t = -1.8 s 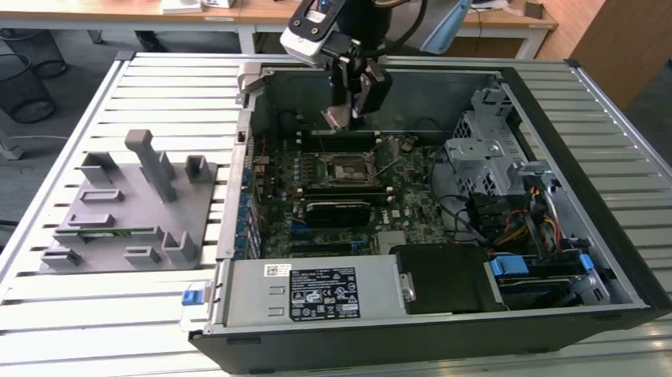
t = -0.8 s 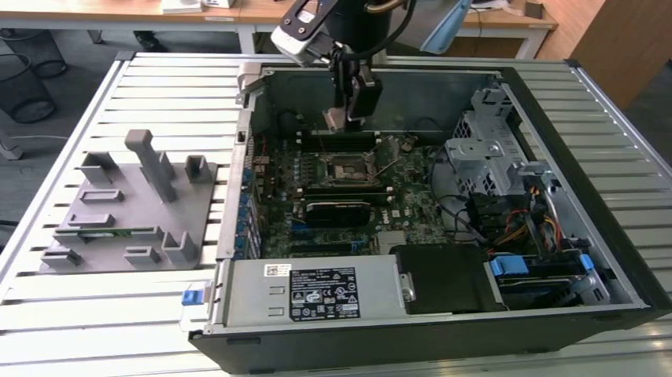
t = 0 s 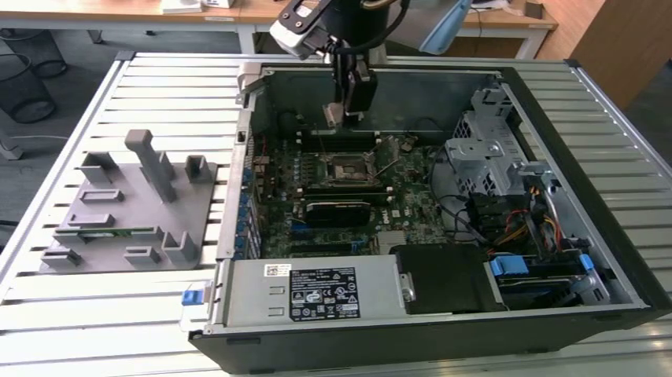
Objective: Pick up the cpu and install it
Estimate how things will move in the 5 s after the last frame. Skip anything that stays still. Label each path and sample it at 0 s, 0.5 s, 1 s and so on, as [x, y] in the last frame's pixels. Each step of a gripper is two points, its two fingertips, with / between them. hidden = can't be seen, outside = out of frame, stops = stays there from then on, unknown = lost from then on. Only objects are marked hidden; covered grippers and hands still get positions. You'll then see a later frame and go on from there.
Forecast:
square silver CPU: [342, 113] [343, 115] [343, 116] [344, 117] [345, 119] [345, 121] [345, 123] [345, 125] [345, 127] [346, 130] [347, 133]
gripper: [349, 138]/[342, 118] [349, 139]/[343, 118] [349, 140]/[344, 120] [349, 141]/[344, 121] [349, 143]/[345, 123] [349, 145]/[345, 125] [349, 147]/[345, 127] [349, 148]/[344, 129] [349, 151]/[344, 131] [349, 154]/[344, 134] [351, 156]/[347, 136]

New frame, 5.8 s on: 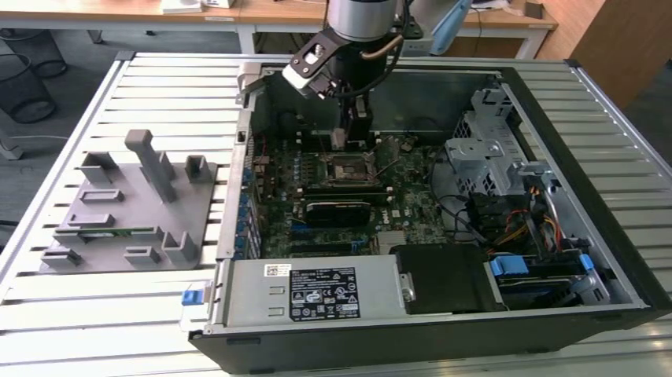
square silver CPU: [348, 137] [348, 139] [348, 142] [349, 144] [349, 147] [349, 150] [350, 152] [350, 155] [350, 158] stops
gripper: [352, 161]/[347, 141] [351, 164]/[347, 144] [351, 164]/[347, 145] [352, 166]/[347, 147] [352, 169]/[348, 150] [352, 171]/[349, 152] [352, 174]/[349, 155] [352, 177]/[349, 158] [352, 179]/[349, 160] stops

